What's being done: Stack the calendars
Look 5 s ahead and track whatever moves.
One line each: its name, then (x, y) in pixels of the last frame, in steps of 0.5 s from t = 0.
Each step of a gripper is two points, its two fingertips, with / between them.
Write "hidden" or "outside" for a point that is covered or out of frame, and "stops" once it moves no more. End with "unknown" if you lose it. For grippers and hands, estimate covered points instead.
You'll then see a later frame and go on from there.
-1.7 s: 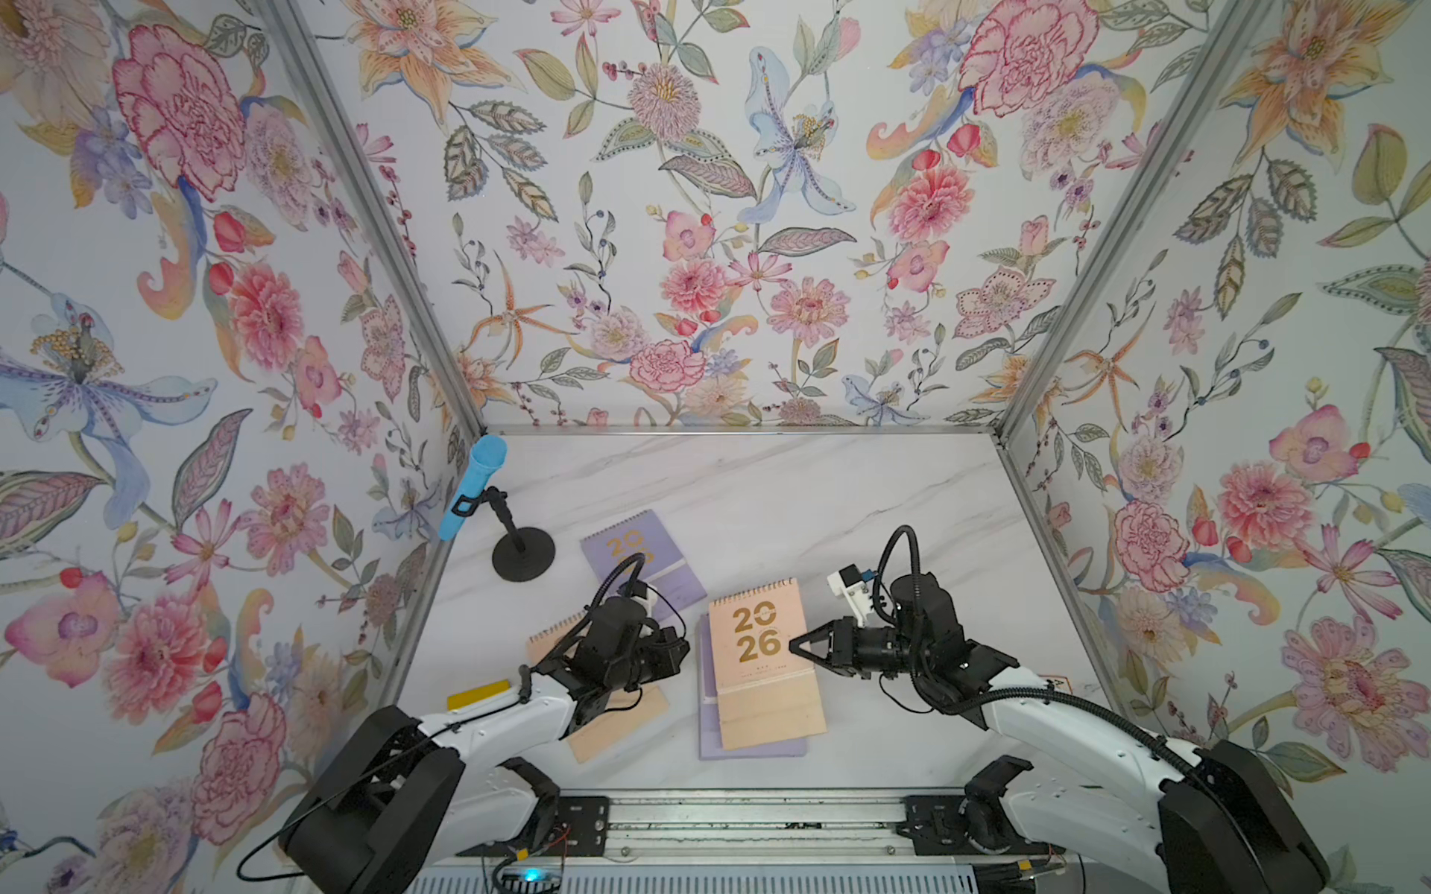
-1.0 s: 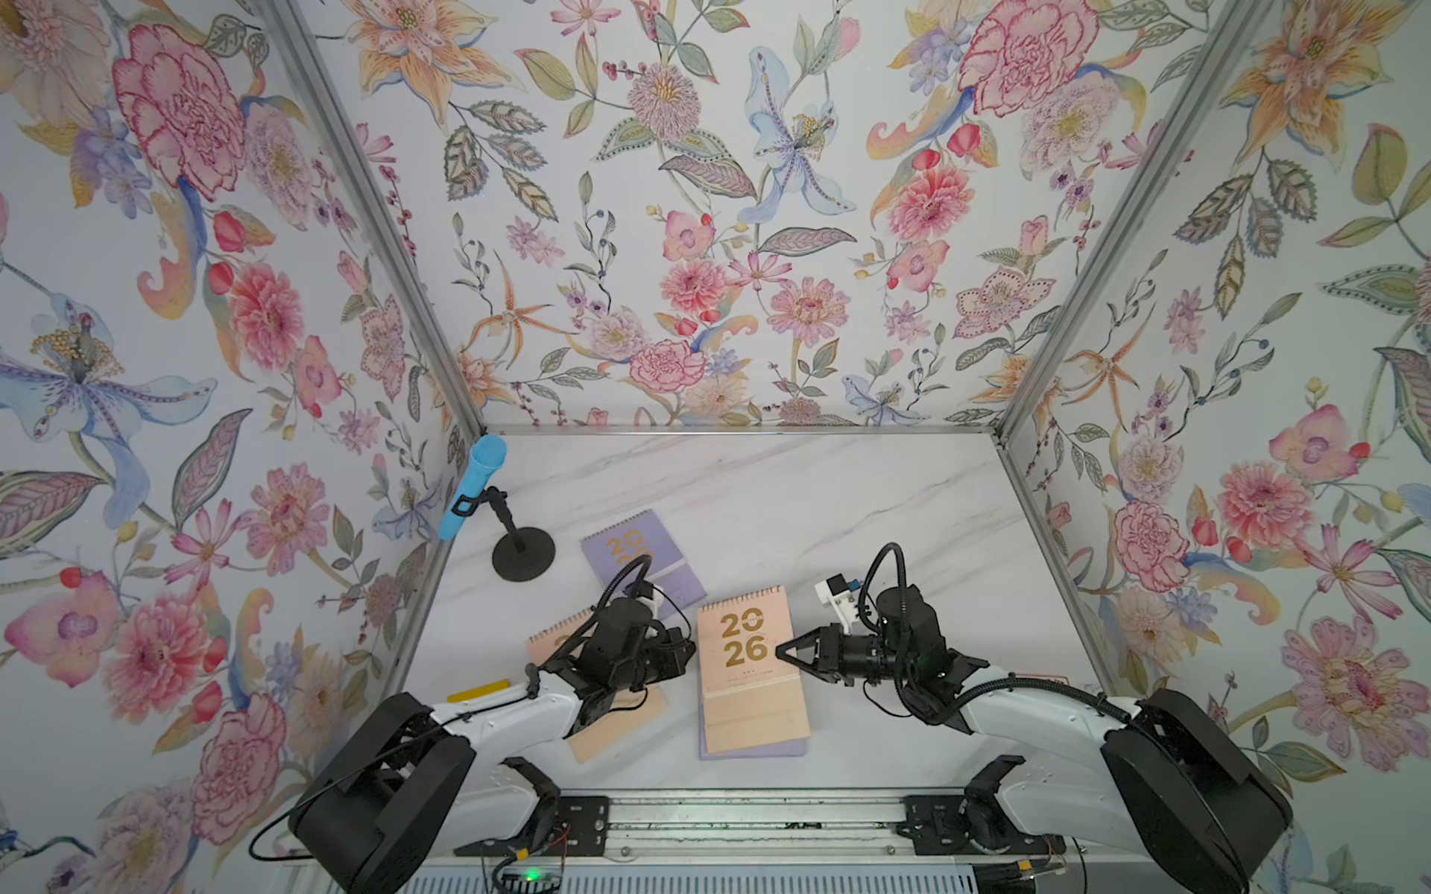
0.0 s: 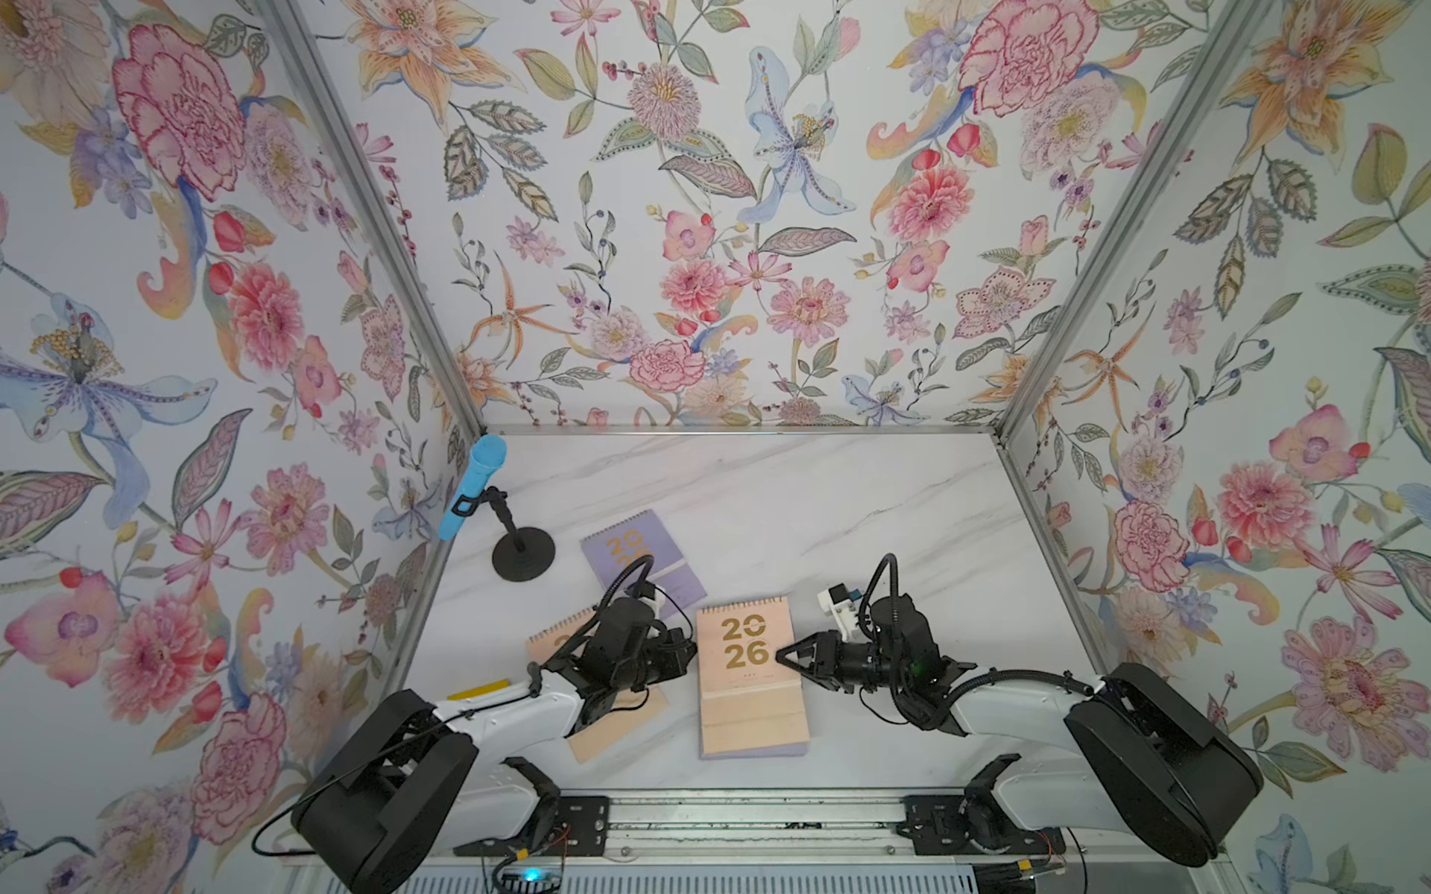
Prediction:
purple 2026 calendar: (642, 570) (642, 570) (642, 570) (642, 570) (642, 570) (642, 570) (646, 568) (650, 564) (654, 558) (668, 550) (705, 562)
robot's left gripper: (696, 649)/(696, 649) (696, 647)/(696, 647) (672, 624)/(672, 624) (624, 579)/(624, 579) (588, 578)/(588, 578) (582, 579)/(582, 579) (594, 563)/(594, 563) (607, 552)/(607, 552) (615, 553)/(615, 553) (615, 549)/(615, 549) (639, 534)/(639, 534)
robot's right gripper: (777, 656)/(783, 661) (780, 658)/(793, 666) (804, 647)/(826, 661) (806, 581)/(831, 597) (755, 529)/(781, 543) (701, 527)/(727, 539) (680, 533)/(706, 545) (662, 533)/(684, 546) (671, 536)/(677, 541) (682, 529)/(684, 531) (723, 532)/(725, 535)

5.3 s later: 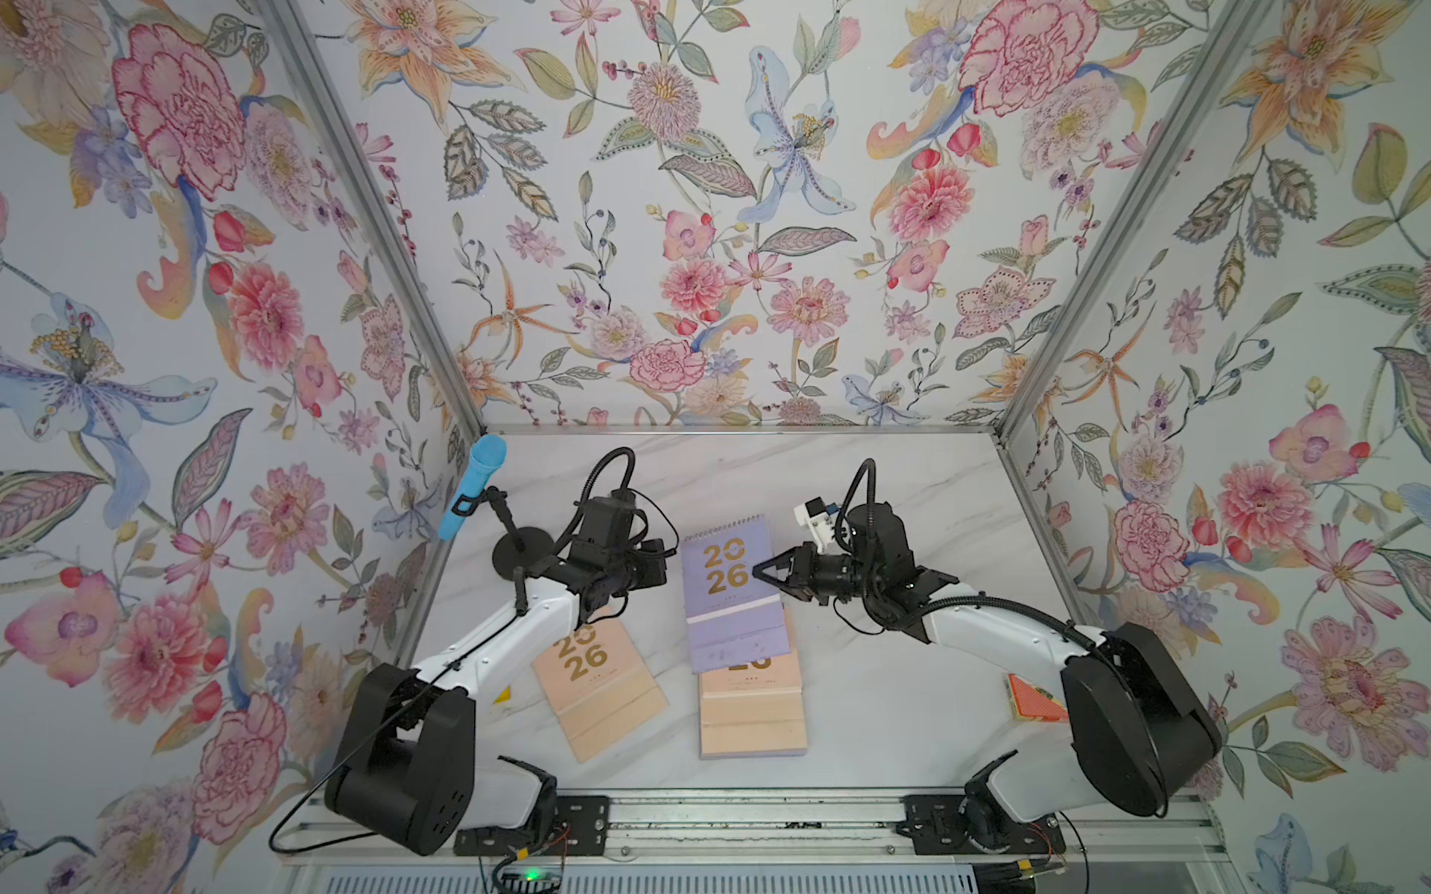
purple 2026 calendar: (733, 592) (762, 648) (754, 664) (751, 664) (751, 669) stops
robot's left gripper: (662, 561)/(662, 561) (690, 609)/(690, 609) (693, 619)/(693, 619) (692, 624)/(692, 624) (693, 625)/(693, 625) (693, 625)/(693, 625) (693, 626)/(693, 626) (693, 627)/(693, 627) (686, 631)/(686, 631) (649, 619)/(649, 619) (579, 629)/(579, 629)
robot's right gripper: (754, 571)/(756, 573) (786, 628)/(788, 630) (777, 641)/(779, 643) (773, 643)/(775, 644) (772, 645)/(779, 651) (771, 651)/(786, 660) (772, 653)/(790, 660) (771, 653)/(788, 660) (776, 647)/(800, 657) (785, 623)/(816, 632) (739, 583)/(777, 584)

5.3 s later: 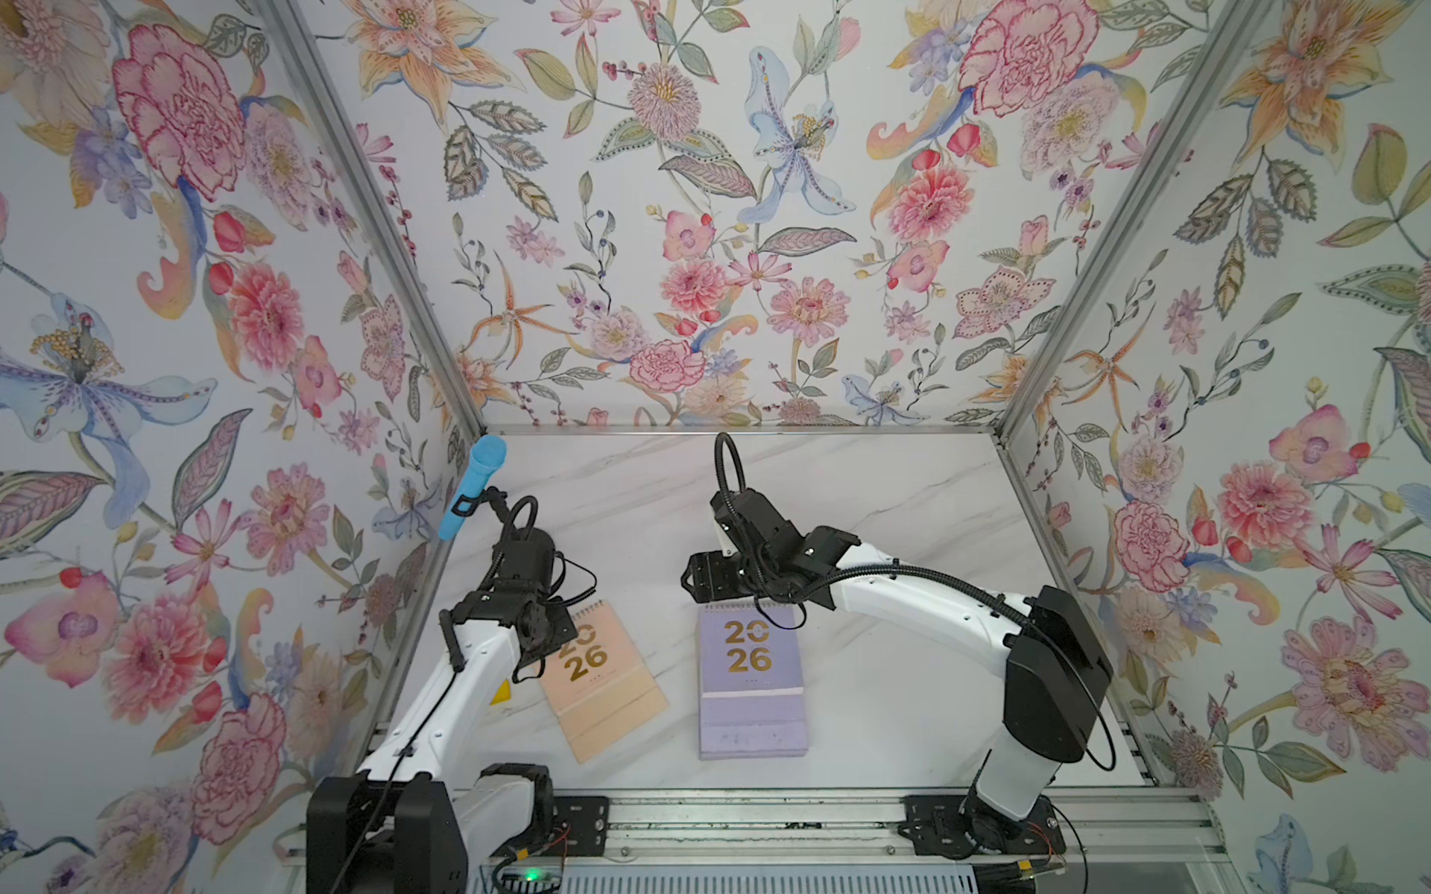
peach 2026 calendar: (595, 679) (595, 679) (595, 679) (595, 679) (597, 679) (598, 676) (598, 668) (599, 655) (631, 615) (686, 611) (740, 637)
robot's left gripper: (547, 639)/(547, 639) (520, 664)/(520, 664) (529, 668)/(529, 668) (533, 675)/(533, 675) (537, 672)/(537, 672) (543, 665)/(543, 665) (543, 664)/(543, 664) (541, 657)/(541, 657) (540, 621)/(540, 621) (583, 591)/(583, 591) (648, 585)/(648, 585)
robot's right gripper: (682, 582)/(721, 576) (621, 602)/(658, 592) (615, 623)/(651, 613) (613, 634)/(648, 625) (603, 638)/(638, 630) (607, 630)/(633, 630) (607, 623)/(618, 625) (607, 616)/(611, 616) (639, 580)/(643, 580) (711, 564)/(715, 565) (782, 593)/(784, 595)

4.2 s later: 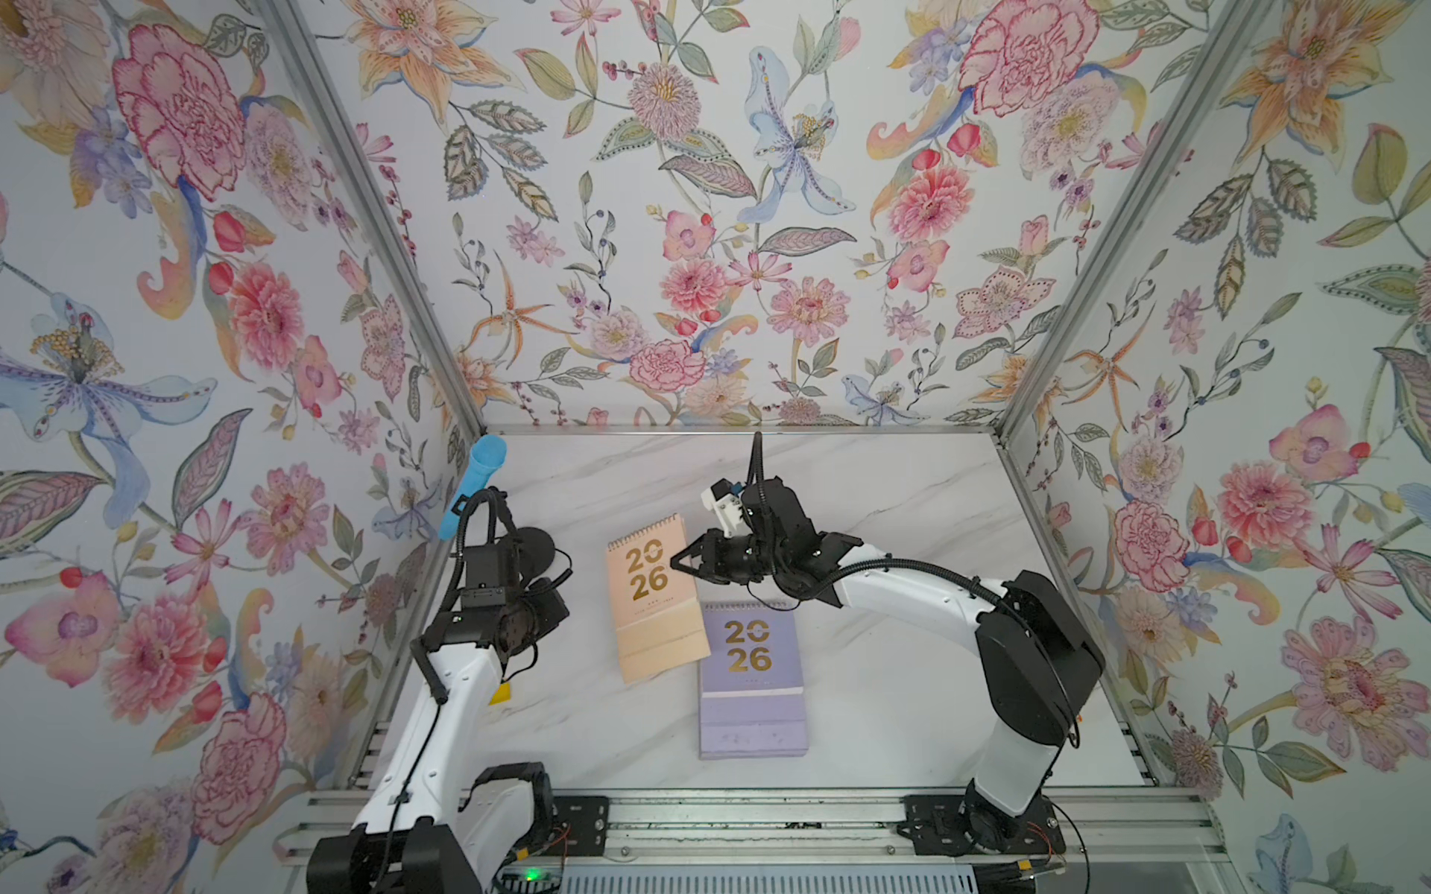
peach 2026 calendar: (657, 597) (711, 623) (766, 649) (757, 658) (753, 662) stops
robot's left gripper: (554, 609)/(554, 609) (613, 579)/(613, 579) (672, 598)/(672, 598) (690, 618)/(690, 618) (694, 625)/(694, 625) (694, 628)/(694, 628) (694, 628)/(694, 628) (694, 630)/(694, 630) (691, 630)/(691, 630) (656, 614)/(656, 614) (579, 571)/(611, 554)
robot's right gripper: (671, 562)/(675, 564) (749, 567)/(752, 569) (795, 617)/(798, 619) (783, 626)/(784, 628) (777, 630)/(779, 632) (775, 632)/(776, 634) (774, 633)/(779, 639) (778, 637)/(786, 643) (780, 636)/(790, 643) (797, 632)/(815, 643) (846, 605)/(876, 630)

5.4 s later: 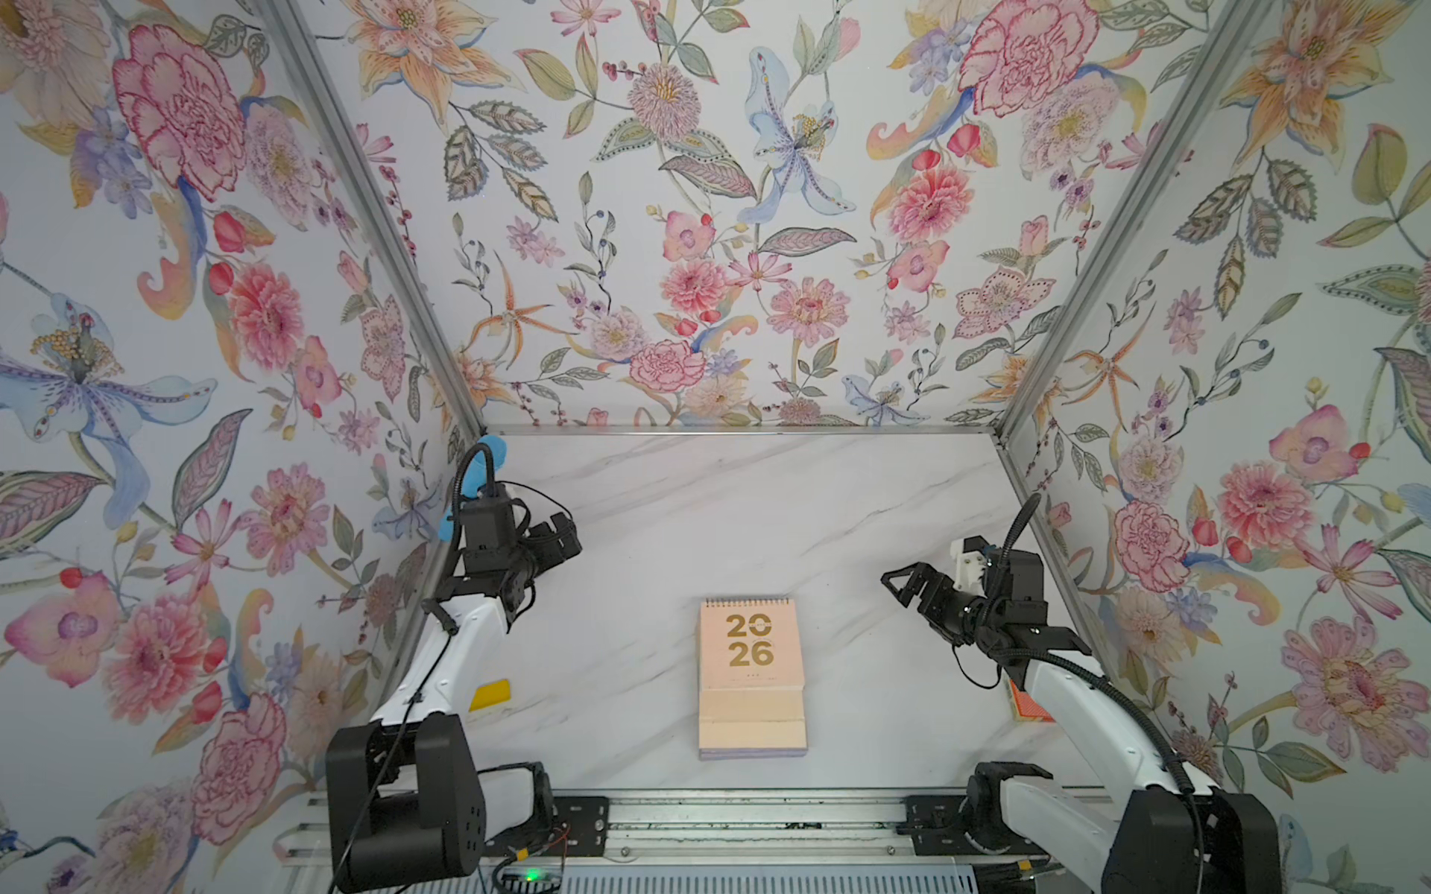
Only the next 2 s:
robot's left gripper: (524, 549)/(572, 525) (478, 564)/(537, 549) (480, 568)/(540, 554) (501, 551)/(560, 543) unknown
robot's right gripper: (884, 578)/(918, 606) (930, 566)/(983, 586) (941, 559)/(998, 575) (930, 557)/(988, 567) unknown

